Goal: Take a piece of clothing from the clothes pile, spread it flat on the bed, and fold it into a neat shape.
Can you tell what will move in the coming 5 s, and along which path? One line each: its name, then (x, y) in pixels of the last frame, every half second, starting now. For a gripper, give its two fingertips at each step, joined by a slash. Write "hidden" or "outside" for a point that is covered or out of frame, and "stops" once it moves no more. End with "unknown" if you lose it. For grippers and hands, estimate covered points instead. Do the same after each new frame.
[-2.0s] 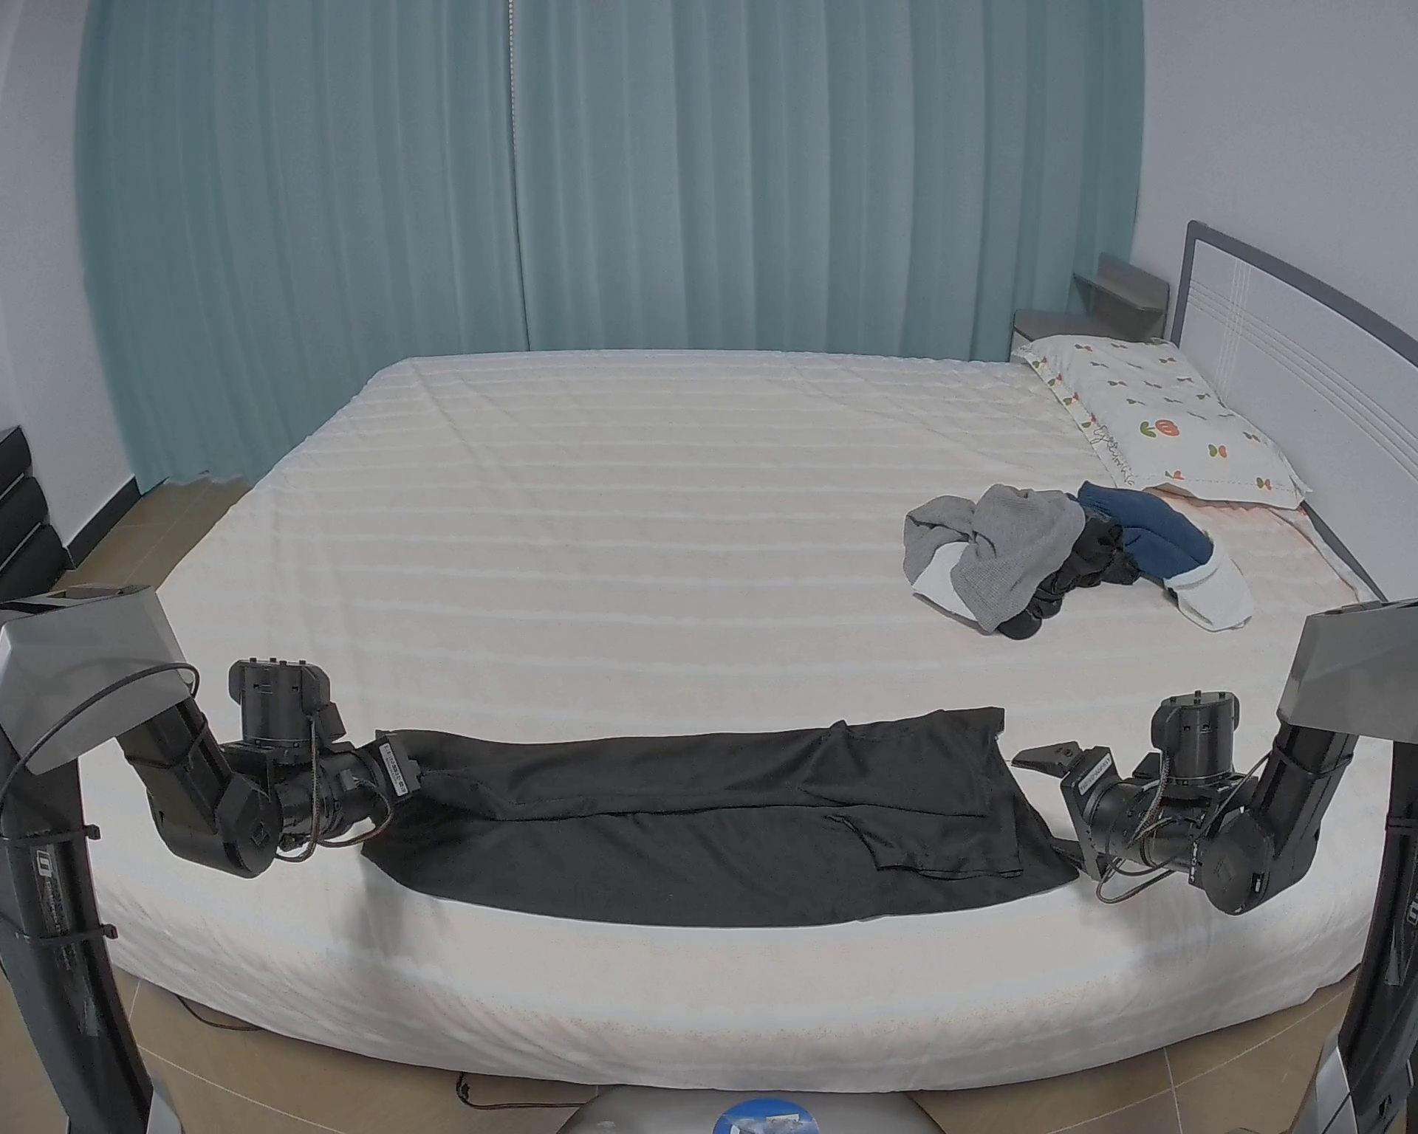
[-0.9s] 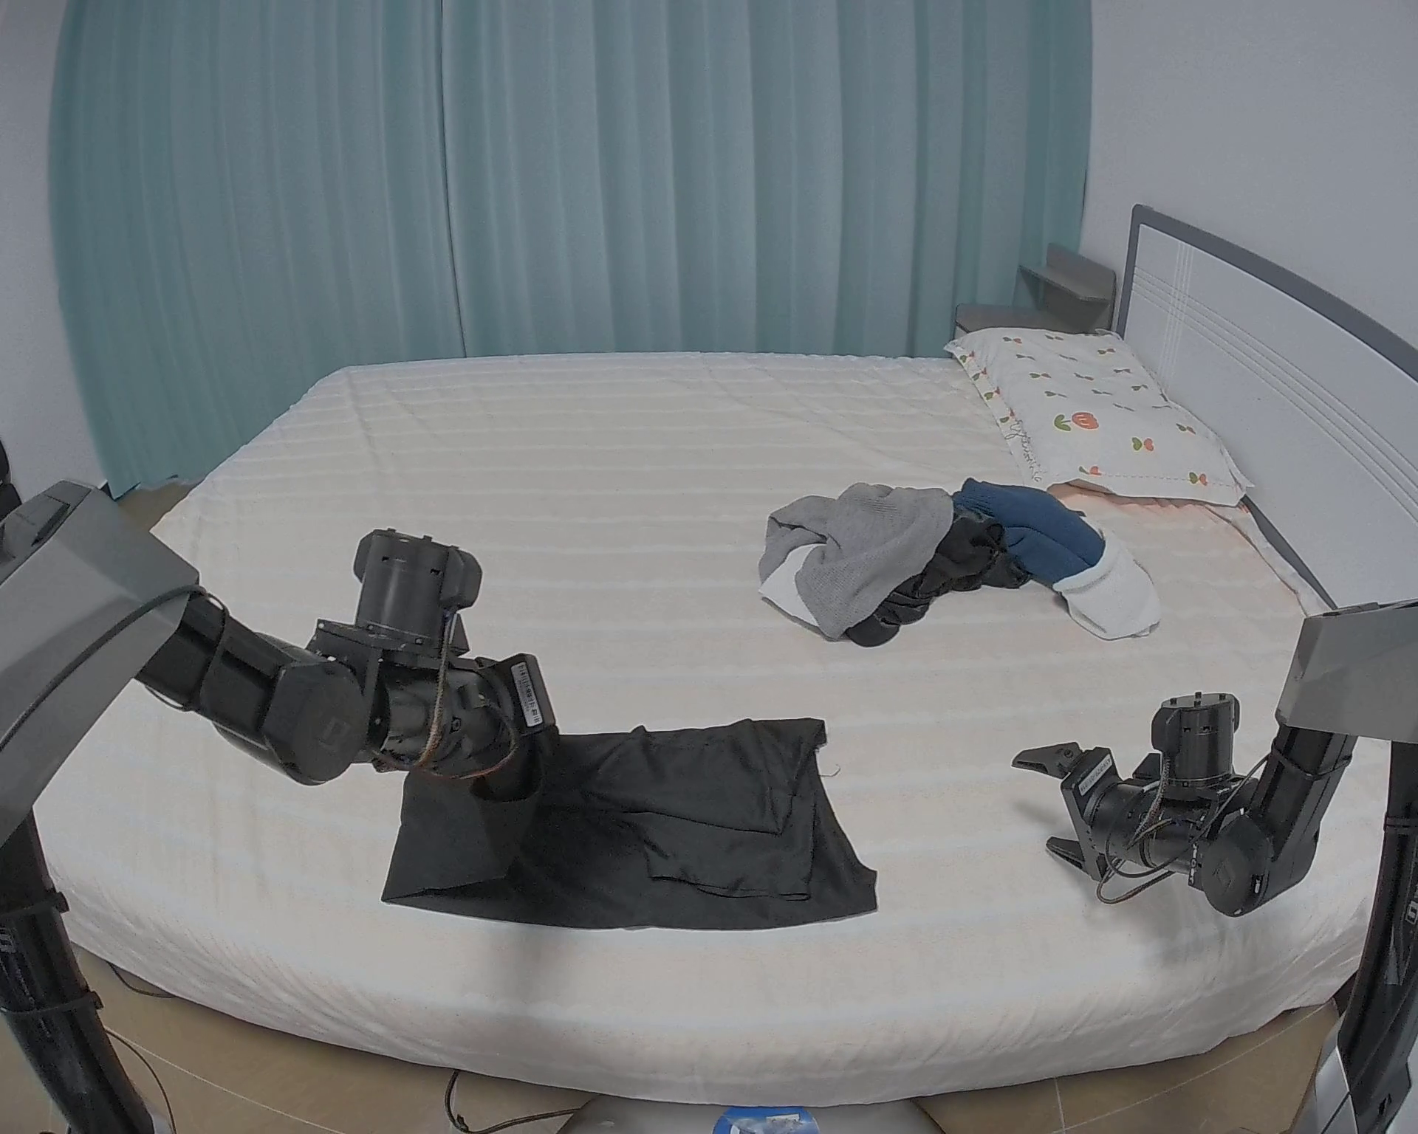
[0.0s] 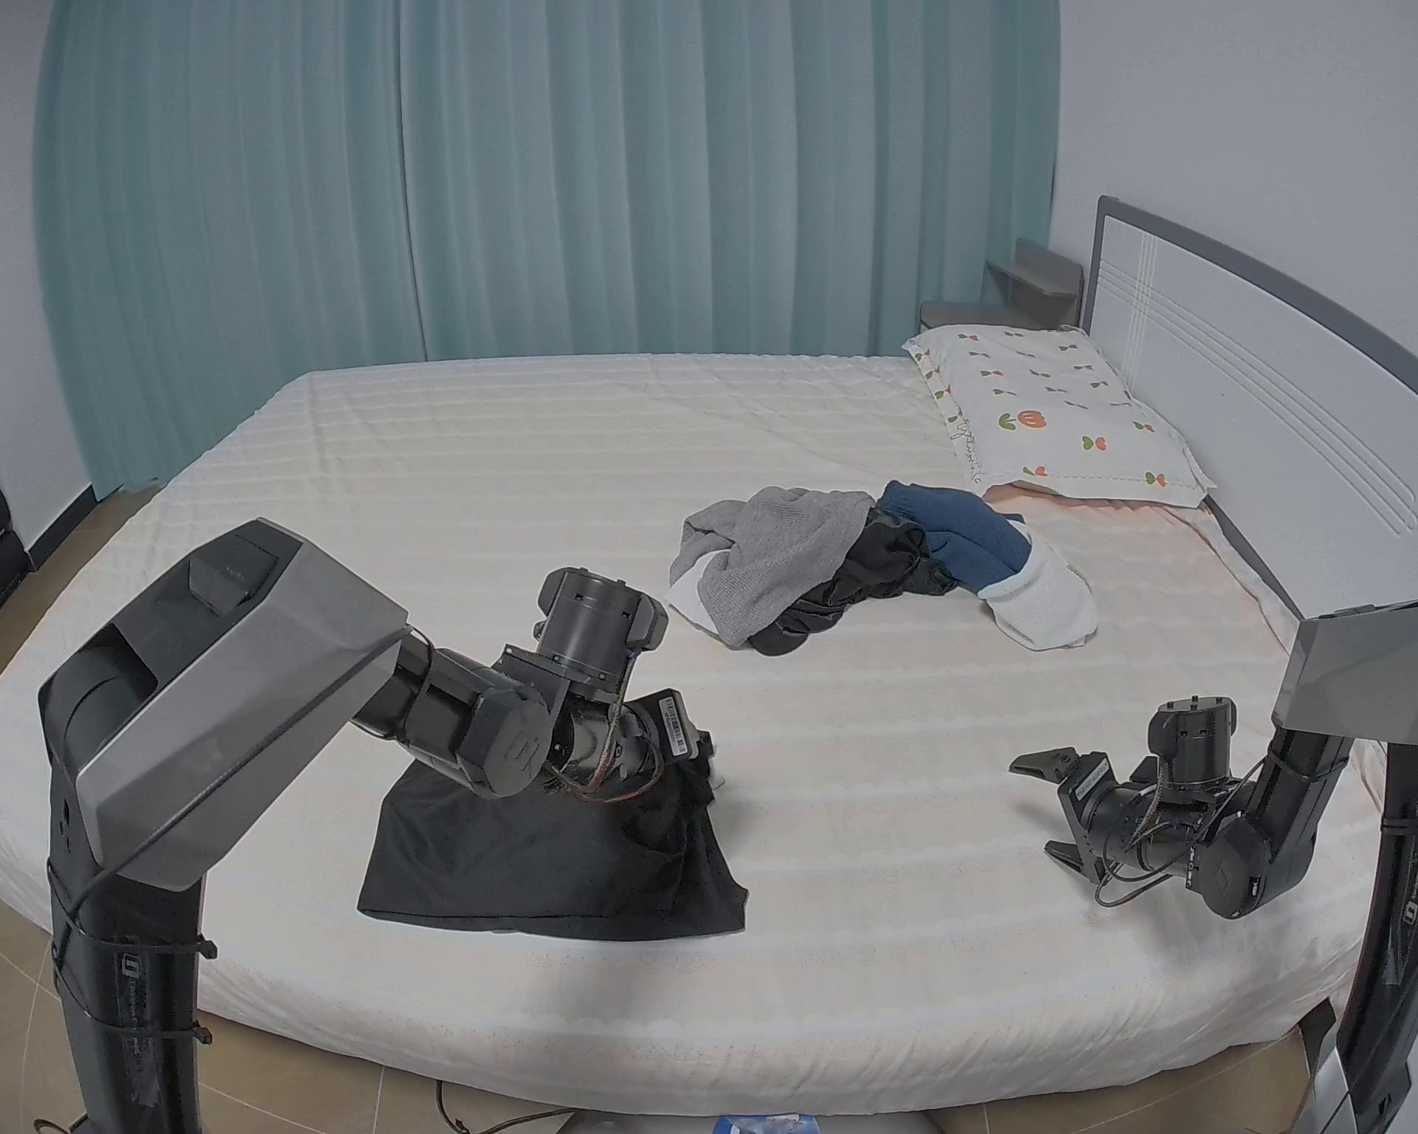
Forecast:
black garment: (554, 839) (558, 839) (569, 840) (647, 843) (745, 844) (806, 851) stops
robot's left gripper: (625, 757)/(688, 738) (567, 780)/(663, 729) (457, 819)/(530, 747) (419, 837)/(484, 763) (421, 835)/(483, 761) (427, 851)/(490, 780) stops
robot's right gripper: (1019, 756)/(1051, 834) (1019, 757)/(1051, 835) (1019, 757)/(1051, 835) (1014, 760)/(1048, 836) (954, 766)/(1001, 834) (923, 817)/(987, 860) (925, 837)/(971, 865) (971, 879)/(975, 881) (997, 911)/(1001, 912) (965, 826)/(1032, 858) (957, 721)/(1021, 765)

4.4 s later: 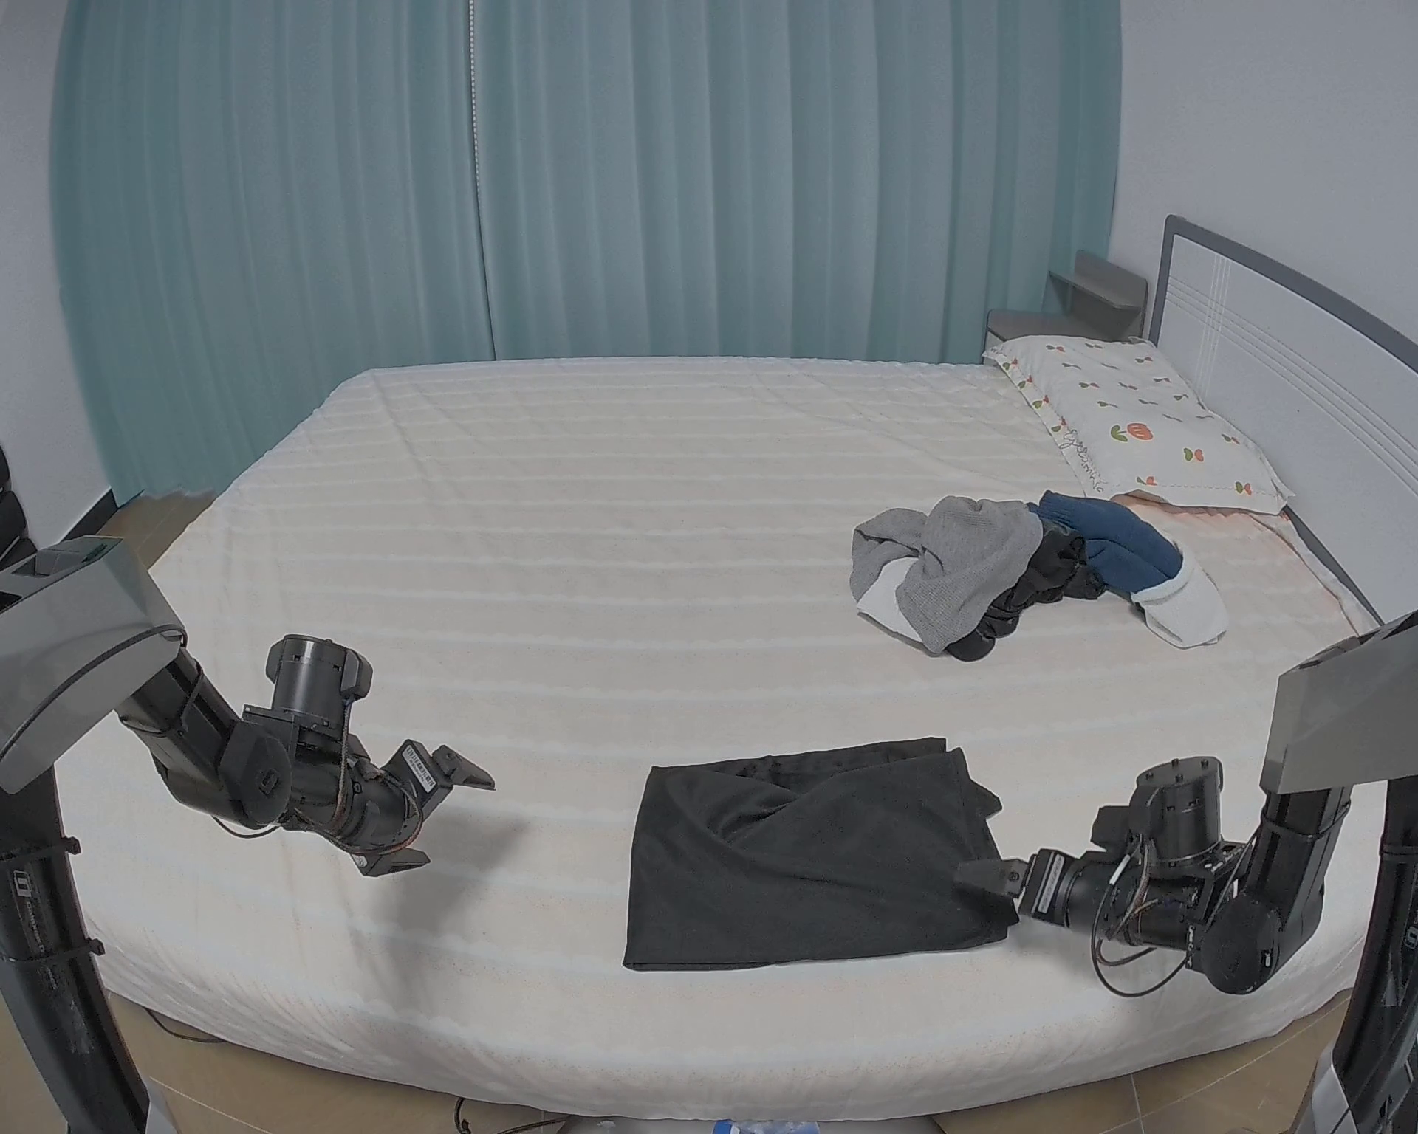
black garment: (815, 857) (815, 857) (815, 857) (816, 857) (818, 855) (818, 856) (818, 857) (816, 852) (813, 815) stops
robot's right gripper: (965, 860)/(1032, 885) (964, 737)/(1027, 780) (924, 711)/(987, 754) (956, 726)/(959, 729) (980, 718)/(982, 722) (991, 720)/(994, 723) (995, 721)/(1001, 727) (977, 747)/(1032, 801) (949, 815)/(1010, 854) (939, 814)/(995, 849) (987, 851)/(991, 853)

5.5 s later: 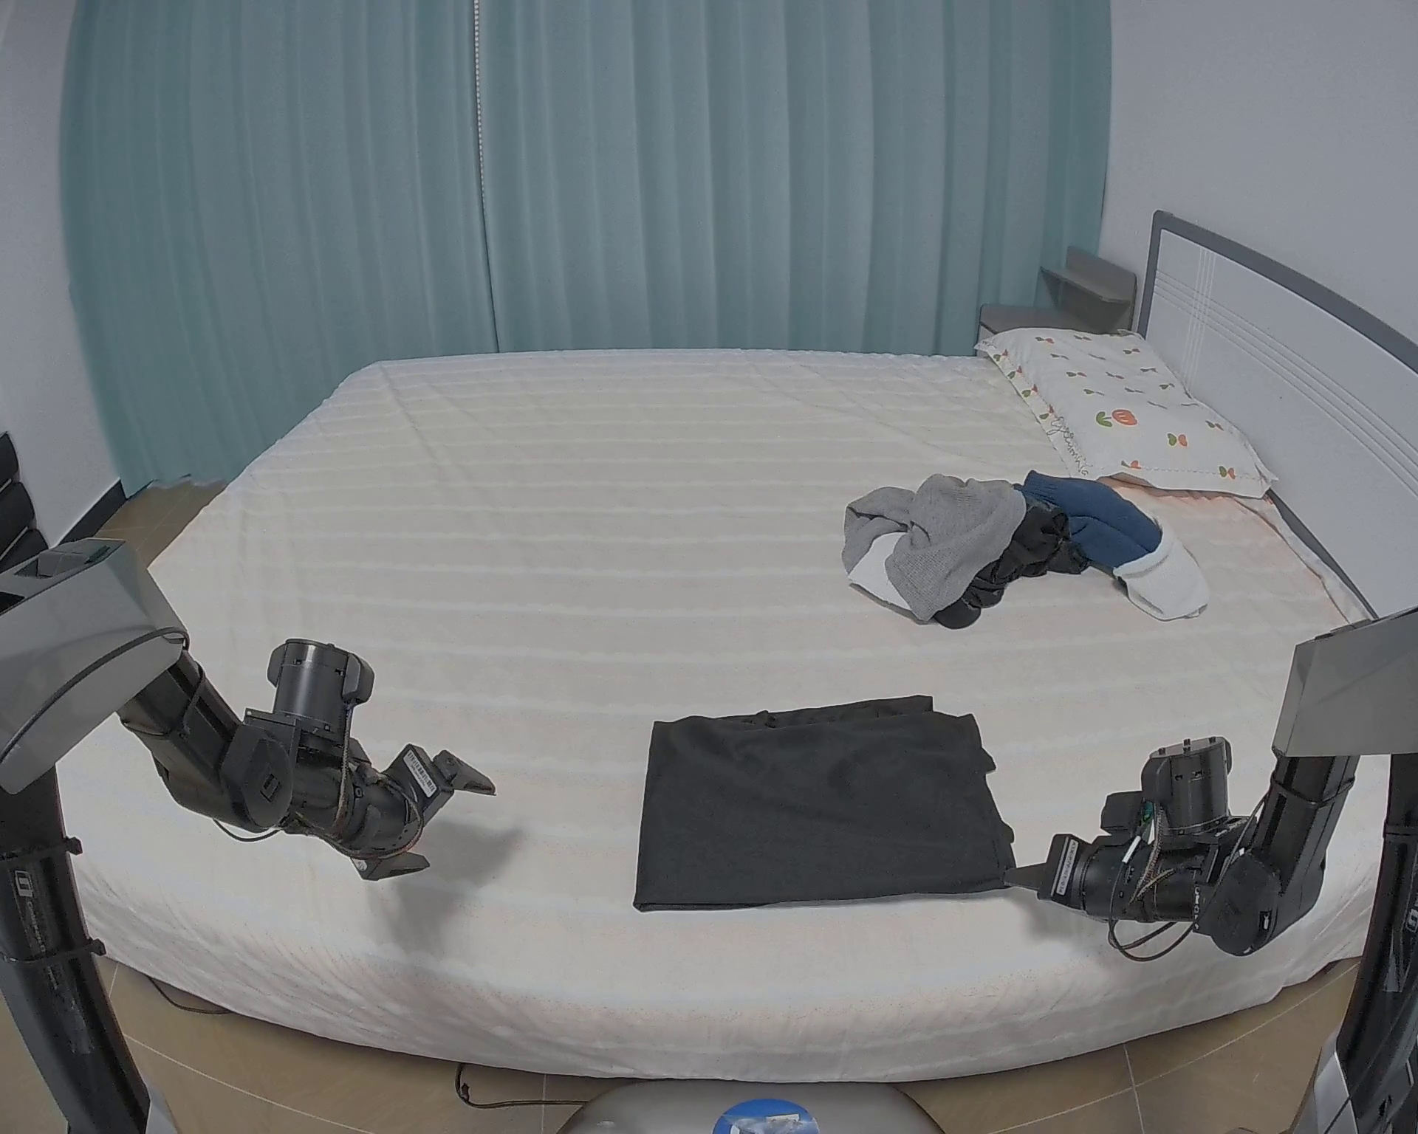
black garment: (820, 806) (820, 808) (783, 810) (750, 825) (737, 849) (729, 864) stops
robot's left gripper: (427, 861)/(491, 791) (430, 851)/(490, 777) (453, 846)/(514, 769) (456, 844)/(515, 764) (467, 820)/(531, 744) (533, 791)/(607, 730) (565, 779)/(578, 769) (551, 773)/(555, 770) (550, 777)/(555, 774) (549, 780)/(553, 777) (532, 793)/(570, 765)
robot's right gripper: (1010, 866)/(1014, 868) (983, 833)/(1042, 861) (987, 795)/(1040, 841) (982, 785)/(1033, 836) (959, 775)/(1012, 824) (897, 768)/(960, 812) (875, 747)/(939, 791) (859, 721)/(921, 764) (884, 745)/(887, 747) (895, 711)/(898, 713) (865, 697)/(911, 729)

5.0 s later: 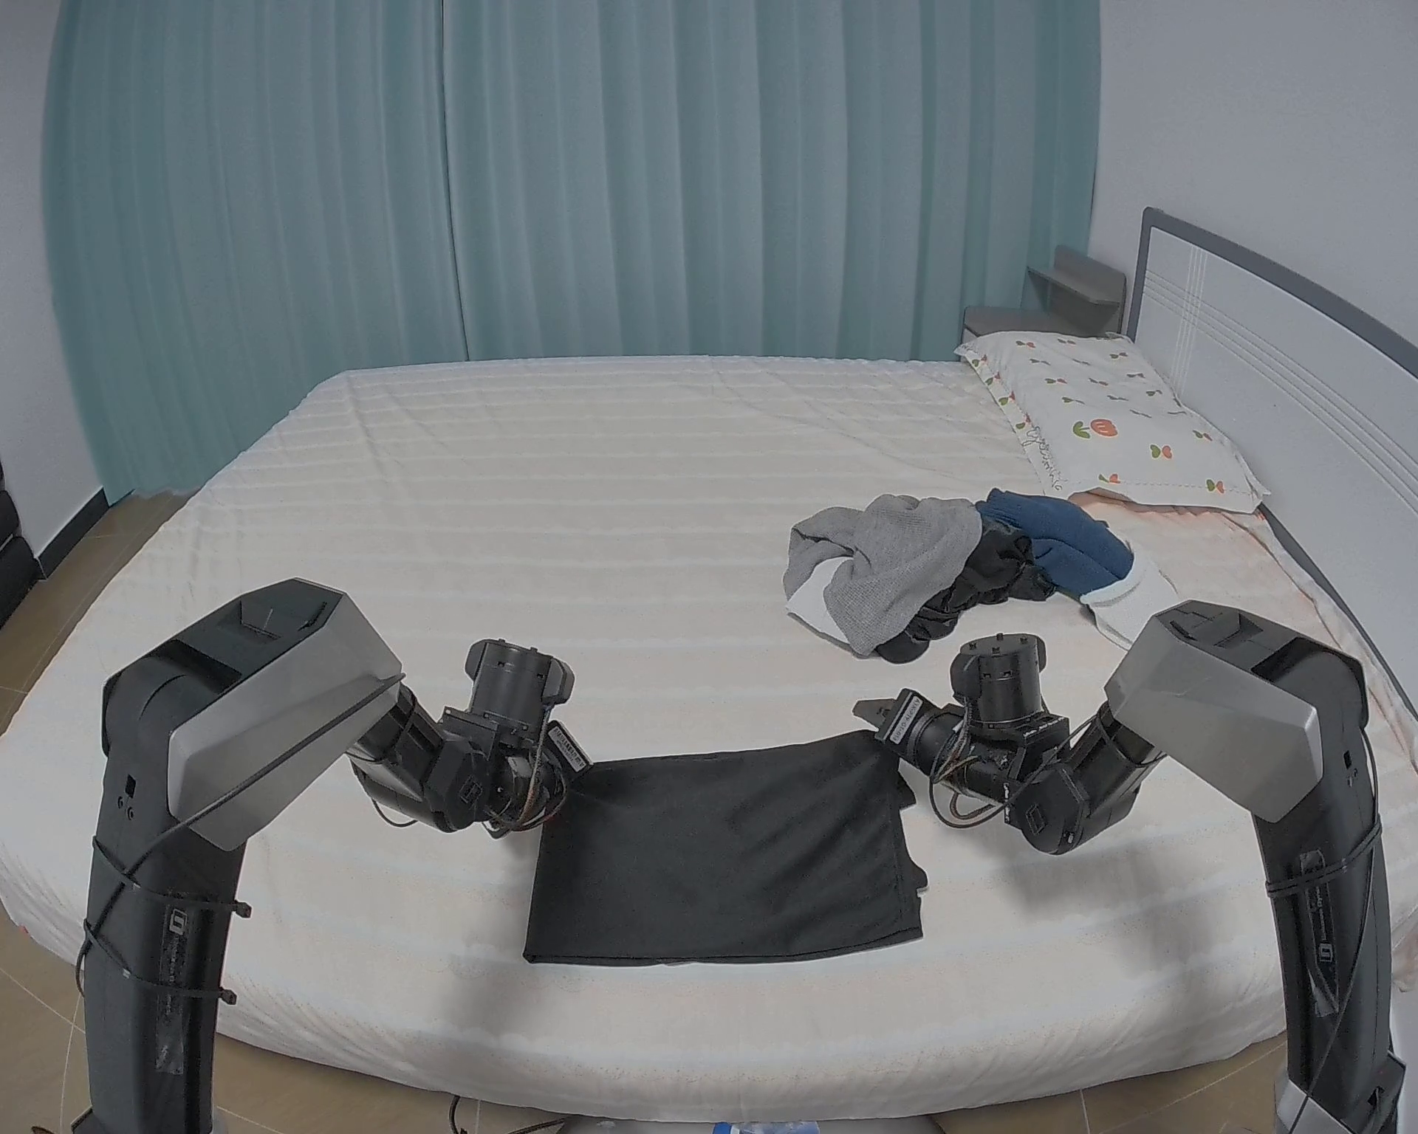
robot's left gripper: (532, 793)/(570, 765) (508, 812)/(580, 752) (492, 819)/(562, 755) (489, 816)/(559, 752) (488, 816)/(558, 752) (506, 845)/(581, 786) (529, 847)/(612, 802) (539, 852)/(624, 817) (549, 850)/(615, 822) (567, 844)/(572, 842) (564, 845)/(570, 842)
robot's right gripper: (865, 697)/(911, 729) (886, 751)/(955, 795) (866, 866)/(944, 895) (904, 897)/(908, 898) (917, 914)/(923, 916) (912, 870)/(988, 898) (969, 818)/(1017, 868) (974, 839)/(1017, 898) stops

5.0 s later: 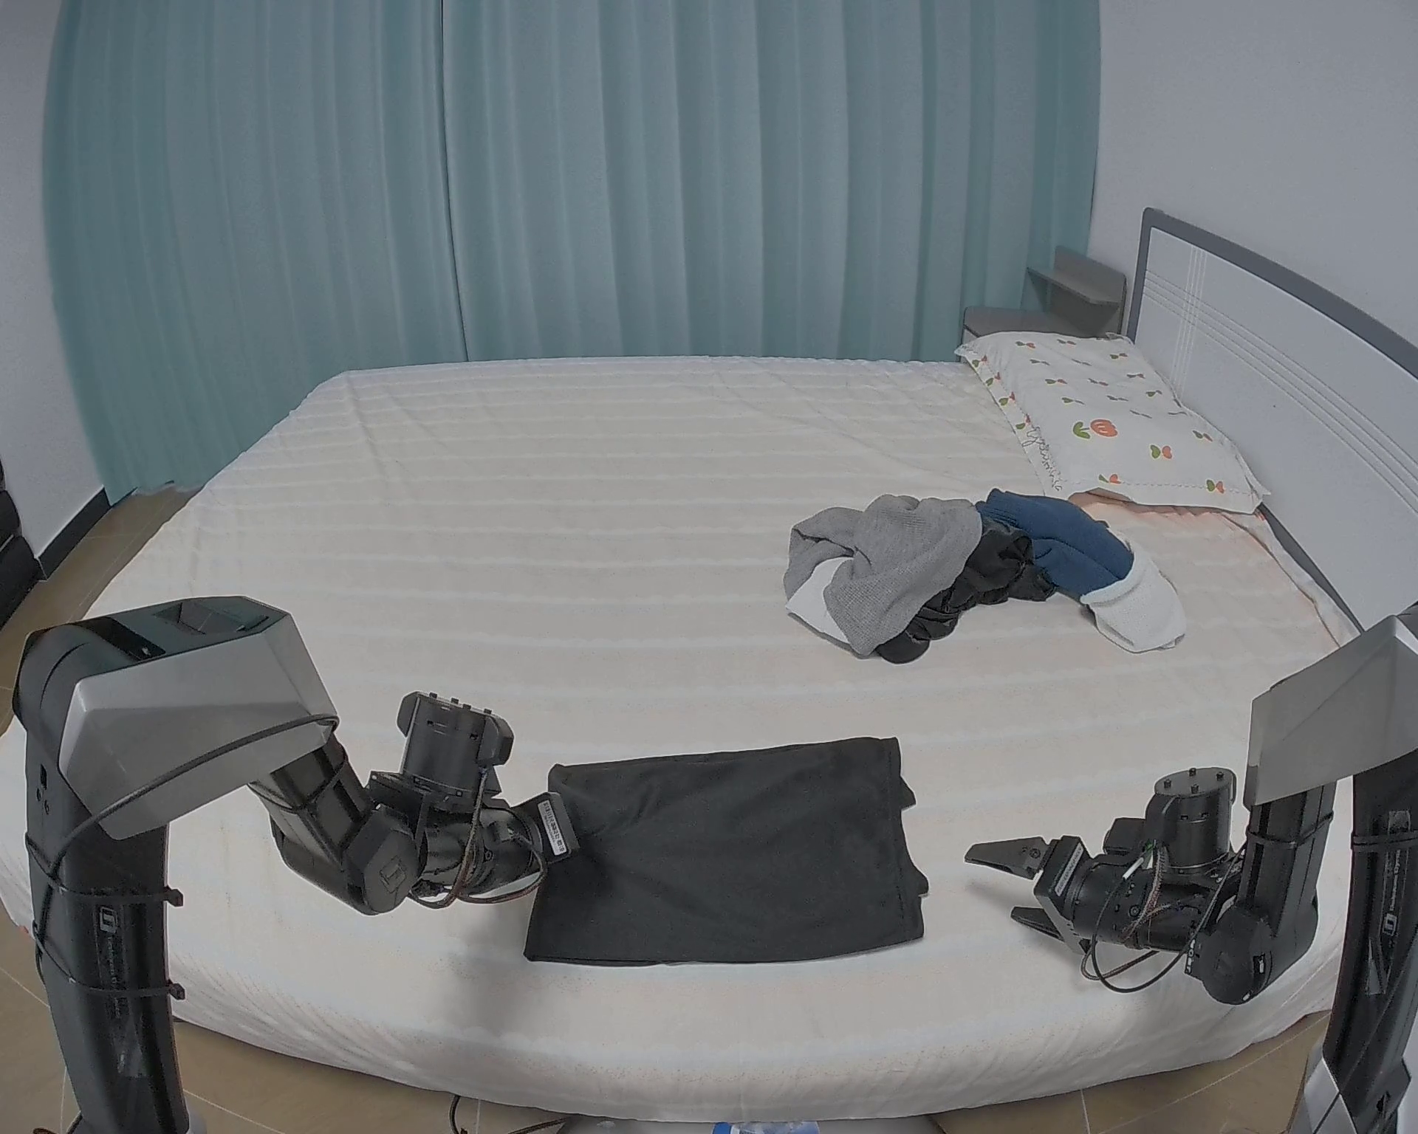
robot's left gripper: (564, 845)/(570, 842) (558, 839)/(564, 837) (556, 840)/(562, 838) (559, 846)/(565, 844) (557, 841)/(562, 839) (549, 828)/(554, 826) (534, 825)/(539, 823) (533, 835)/(539, 833) (512, 849)/(564, 827) (443, 779)/(525, 727) (310, 621)/(393, 548)
robot's right gripper: (973, 843)/(1016, 901) (973, 844)/(1016, 902) (971, 844)/(1015, 902) (971, 845)/(1015, 902) (970, 845)/(1014, 902) (970, 844)/(1014, 901) (970, 846)/(1013, 902) (970, 847)/(1013, 903) (970, 841)/(1014, 897) (1030, 781)/(1080, 831) (1208, 680)/(1261, 711)

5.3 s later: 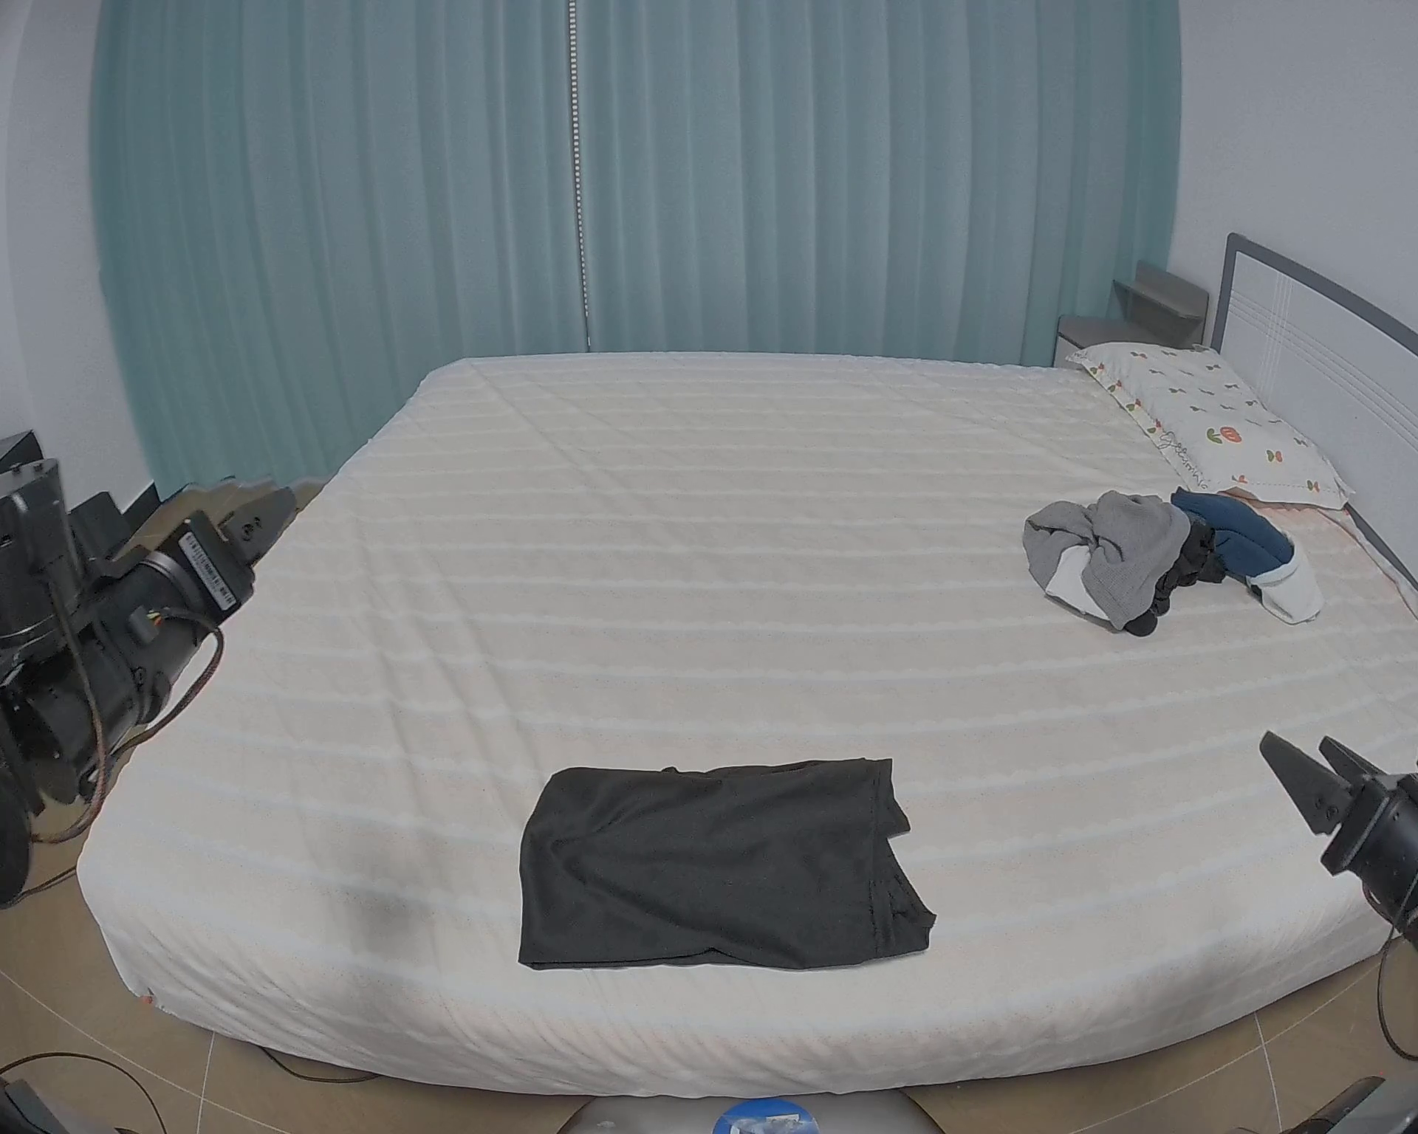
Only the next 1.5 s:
robot's left gripper: (196, 579)/(284, 503) (35, 656)/(112, 594) outside/(5, 803) outside/(68, 922)
robot's right gripper: (1275, 729)/(1330, 737) (1327, 889)/(1389, 852) (1378, 949)/outside (1384, 913)/outside

